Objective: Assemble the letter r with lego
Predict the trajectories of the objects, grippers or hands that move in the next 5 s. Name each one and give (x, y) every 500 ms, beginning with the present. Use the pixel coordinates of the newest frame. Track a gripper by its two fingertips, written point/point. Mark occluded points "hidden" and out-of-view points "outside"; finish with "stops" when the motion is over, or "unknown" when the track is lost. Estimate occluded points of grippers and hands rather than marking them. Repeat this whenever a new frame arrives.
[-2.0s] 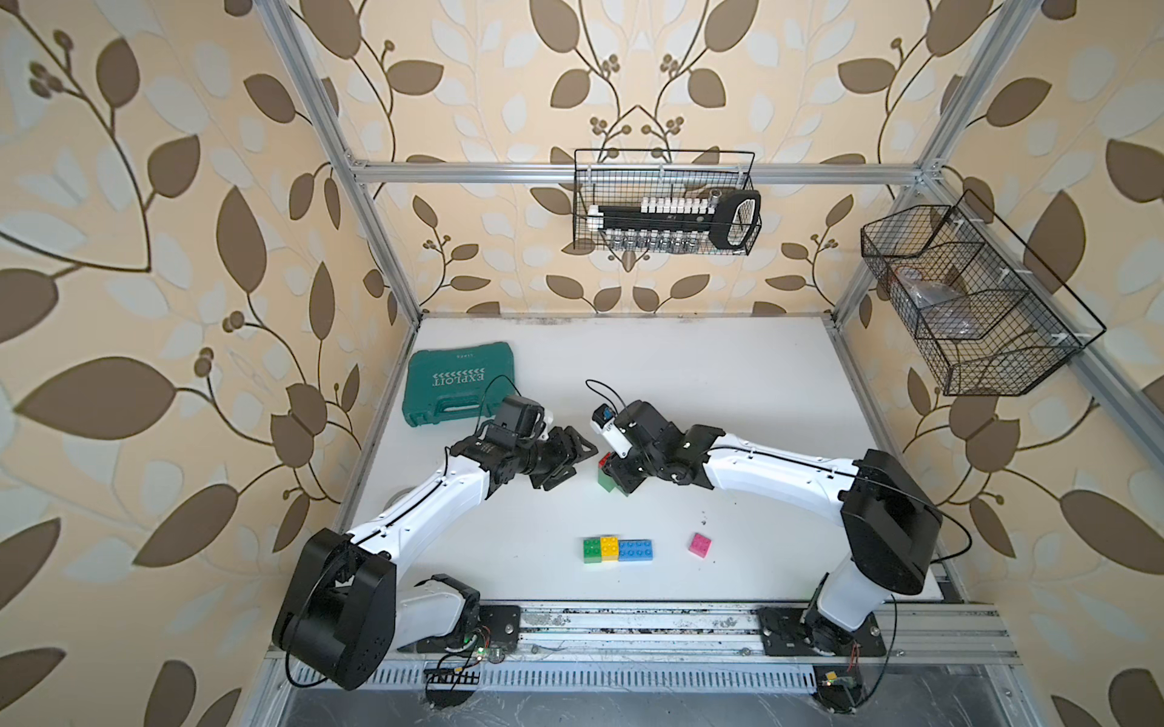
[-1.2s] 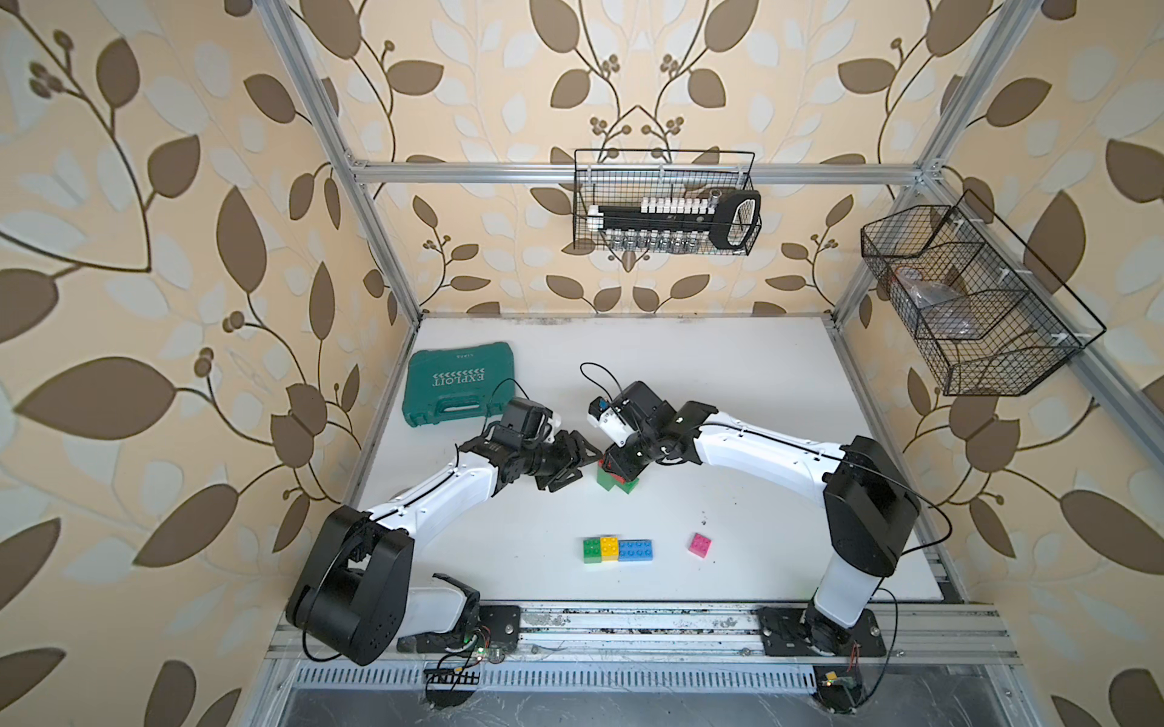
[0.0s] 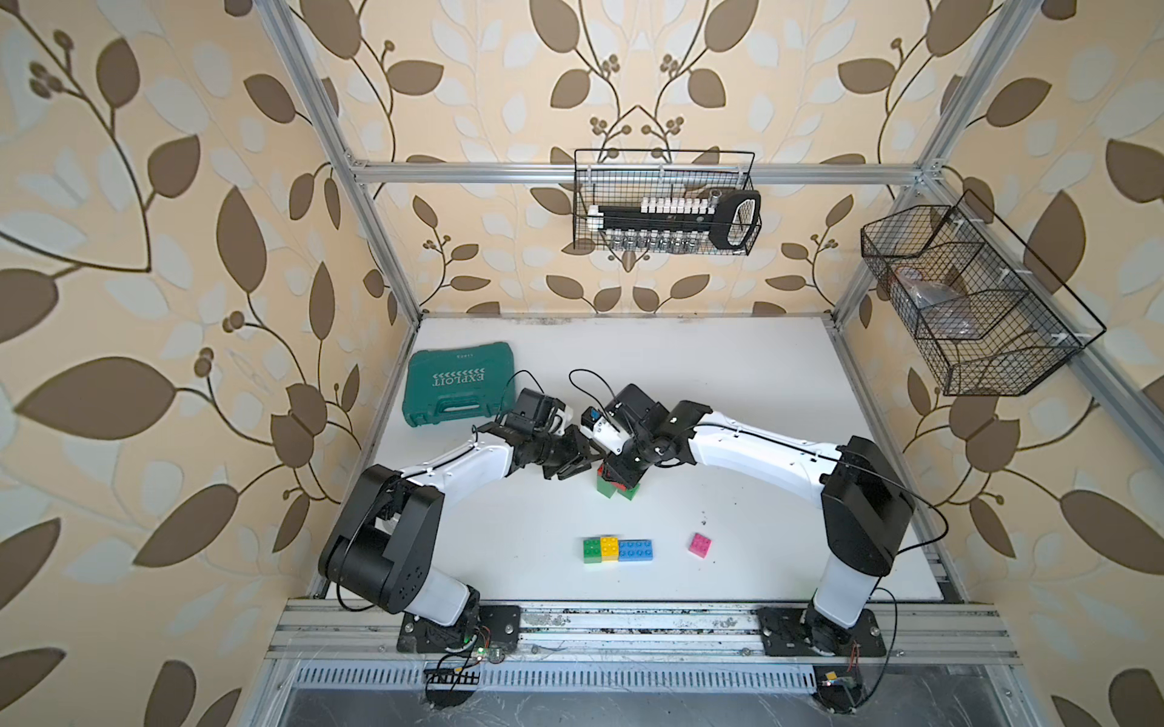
red and green lego assembly: (617, 483) (617, 485) (619, 491) (623, 499) (624, 503) (624, 505) (624, 507) (638, 450) (637, 425) stops
robot's left gripper: (591, 467)/(605, 457) (577, 499)/(593, 488) (563, 472)/(590, 458) (582, 484)/(604, 472) (598, 501)/(618, 492) (600, 506)/(620, 498) (584, 501)/(615, 491) (568, 463)/(605, 454) (563, 464)/(600, 455) (559, 469)/(597, 461) (555, 476)/(594, 469)
robot's right gripper: (606, 477)/(613, 468) (606, 477)/(613, 468) (611, 487)/(616, 477) (614, 497)/(618, 487) (617, 503)/(620, 492) (615, 508)/(618, 496) (615, 507)/(618, 495) (644, 436)/(651, 431) (644, 413)/(648, 416) (643, 408)/(648, 414) (650, 411)/(662, 417)

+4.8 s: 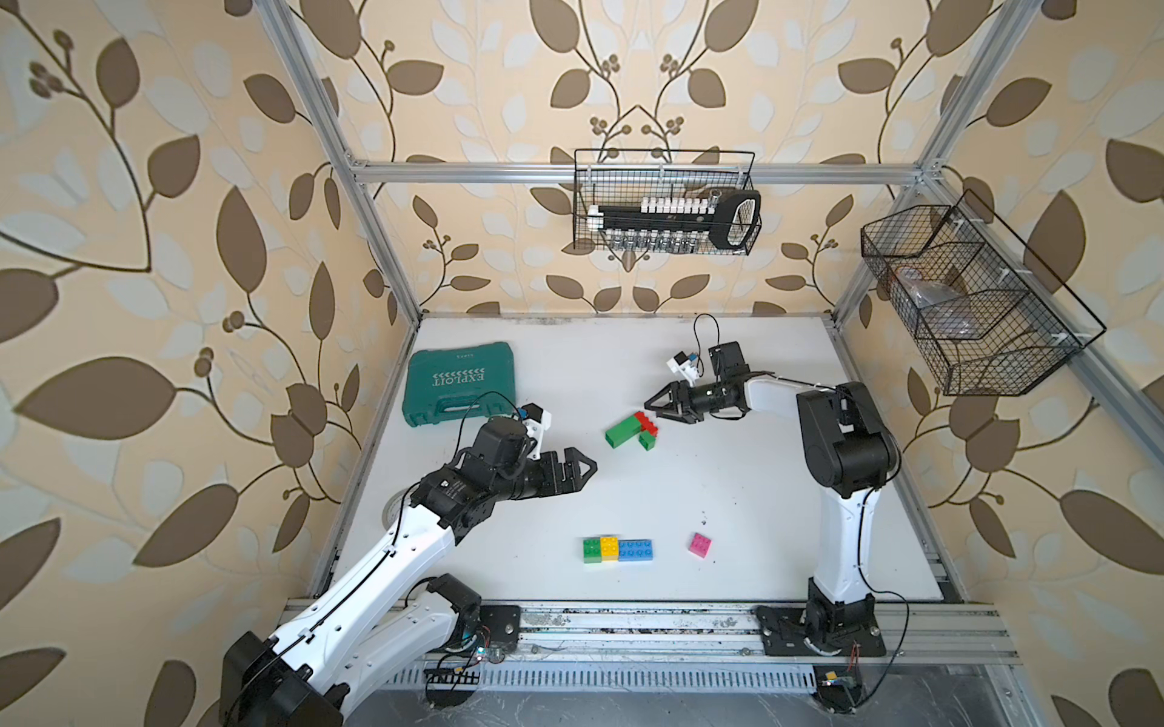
robot's left gripper: (557, 474)/(595, 467) (548, 493)/(587, 480) (535, 532)/(571, 507) (525, 551)/(561, 524) stops
robot's right gripper: (647, 405)/(657, 413) (658, 419)/(670, 416) (641, 529)/(647, 508) (624, 550)/(627, 524) (613, 548)/(614, 522) (606, 552)/(607, 527) (608, 557)/(608, 533) (607, 551)/(607, 539) (600, 524)/(601, 510) (585, 543)/(586, 530) (586, 549)/(587, 535)

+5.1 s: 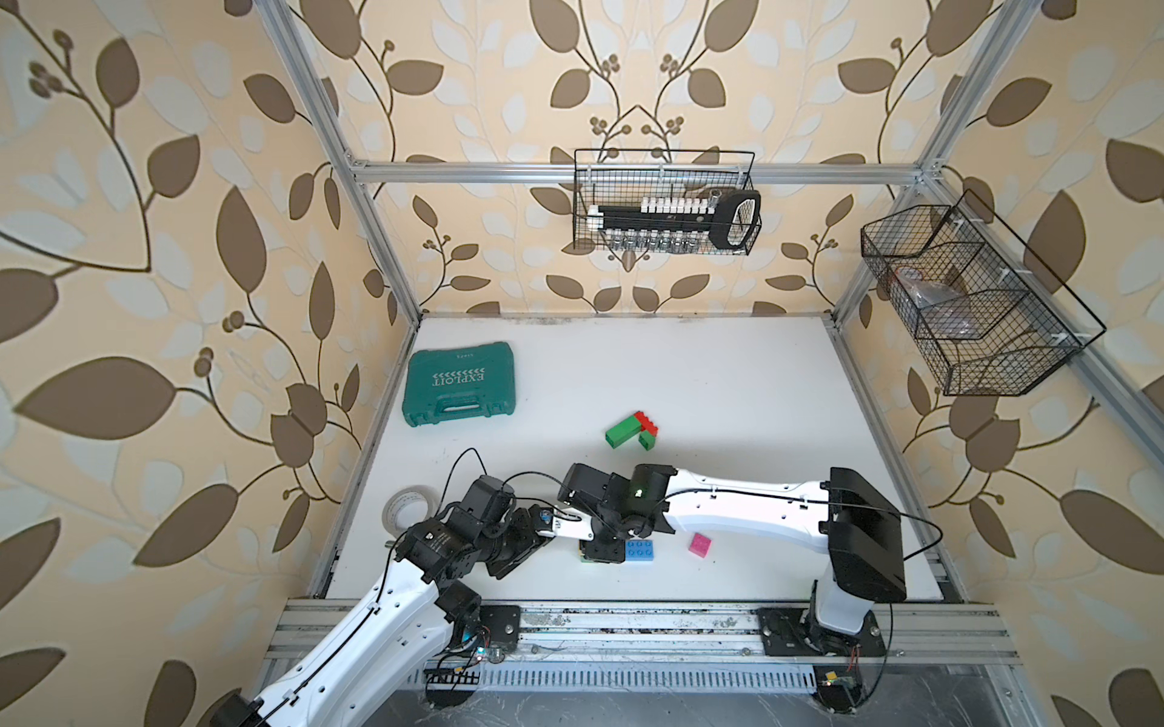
small green lego brick: (589, 549) (589, 549) (589, 549) (589, 549) (589, 549) hidden hidden hidden hidden hidden (604, 525)
robot's right gripper: (585, 548)/(586, 535) (587, 548)/(588, 535) (584, 547)/(585, 534) (587, 547)/(588, 534) (585, 547)/(586, 534) (585, 545)/(586, 532) (588, 541)/(590, 528) (591, 536)/(595, 523) (594, 527)/(601, 516) (598, 515)/(606, 505) (609, 503)/(620, 497)

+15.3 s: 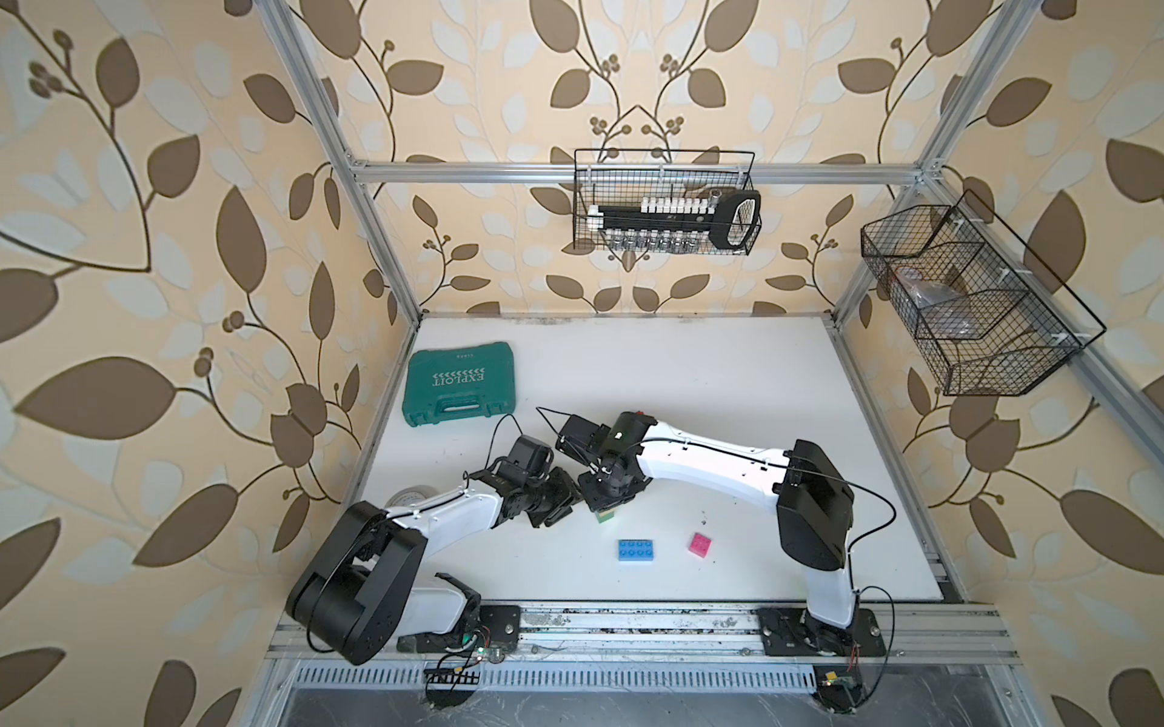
small green lego brick: (606, 513) (614, 504) (622, 507) (631, 510) (630, 513) (629, 514) (629, 514) (629, 514) (631, 513) stops
yellow lego brick: hidden (617, 496) (623, 500) (634, 502) (634, 505) (633, 507) (633, 507) (633, 507) (635, 506) stops
robot's left gripper: (571, 509)/(586, 495) (589, 495)/(598, 486) (600, 485)/(604, 481) (613, 488)/(616, 485) (621, 487)/(623, 485) (623, 489)/(624, 488) (624, 492)/(625, 491) (625, 487)/(626, 486) (624, 487)/(624, 487) (617, 480)/(618, 480) (614, 483)/(615, 482)
robot's right gripper: (601, 504)/(612, 499) (611, 494)/(622, 490) (618, 497)/(628, 492) (627, 499)/(638, 493) (627, 501)/(636, 495) (628, 504)/(638, 498) (629, 505)/(638, 498) (629, 505)/(638, 498) (629, 504)/(638, 498) (636, 499)/(646, 493) (635, 494)/(645, 488)

